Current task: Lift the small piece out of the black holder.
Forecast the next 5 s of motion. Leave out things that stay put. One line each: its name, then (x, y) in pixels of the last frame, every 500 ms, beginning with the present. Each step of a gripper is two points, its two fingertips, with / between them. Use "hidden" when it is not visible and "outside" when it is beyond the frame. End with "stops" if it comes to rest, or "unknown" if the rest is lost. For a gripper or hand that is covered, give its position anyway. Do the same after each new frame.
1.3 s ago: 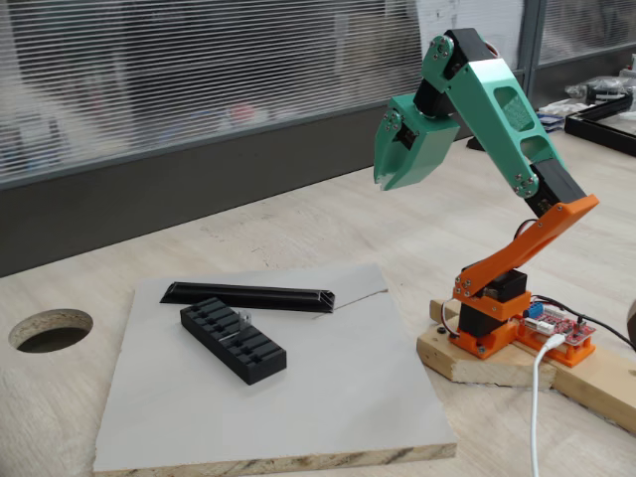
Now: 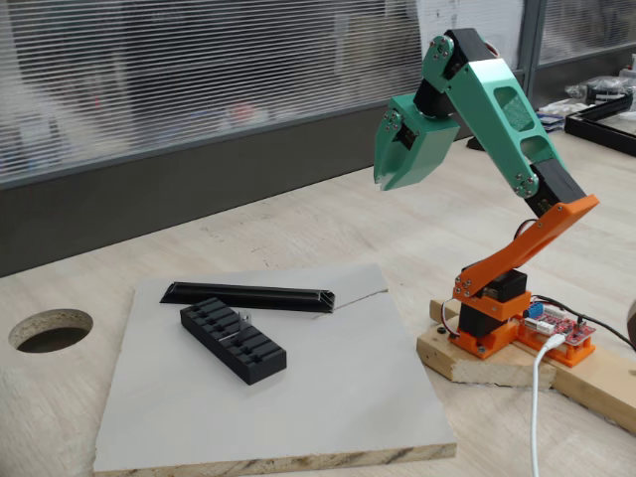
gripper: (391, 192)/(395, 191) (391, 192)/(395, 191) (391, 192)/(394, 191) (354, 233)/(358, 232) (332, 273)/(336, 272) (288, 275)/(293, 275) (259, 293)/(263, 293) (258, 314)/(287, 308) (261, 325)/(292, 317) (268, 340)/(298, 330) (268, 341)/(298, 332)

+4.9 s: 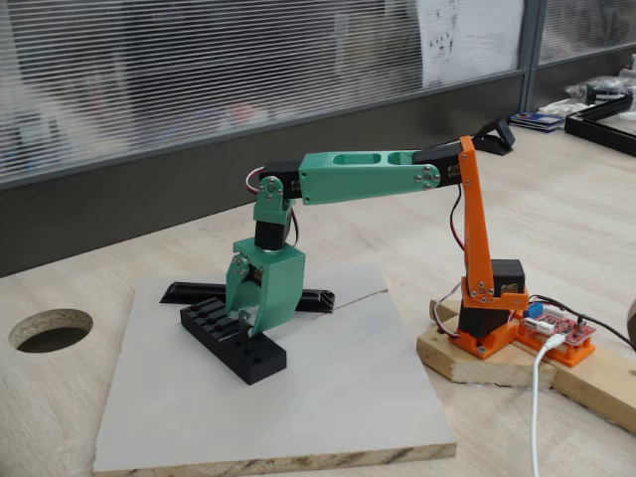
small metal bracket: (237, 327) (239, 329) (241, 331) (240, 325) (235, 307) (233, 270) (249, 195) (263, 155) stops
gripper: (268, 341)/(298, 332) (268, 341)/(298, 332) (266, 335)/(272, 333) (265, 333)/(270, 332) (258, 315)/(263, 314) (251, 276)/(255, 276) (258, 206)/(262, 208) (279, 161)/(283, 163) stops

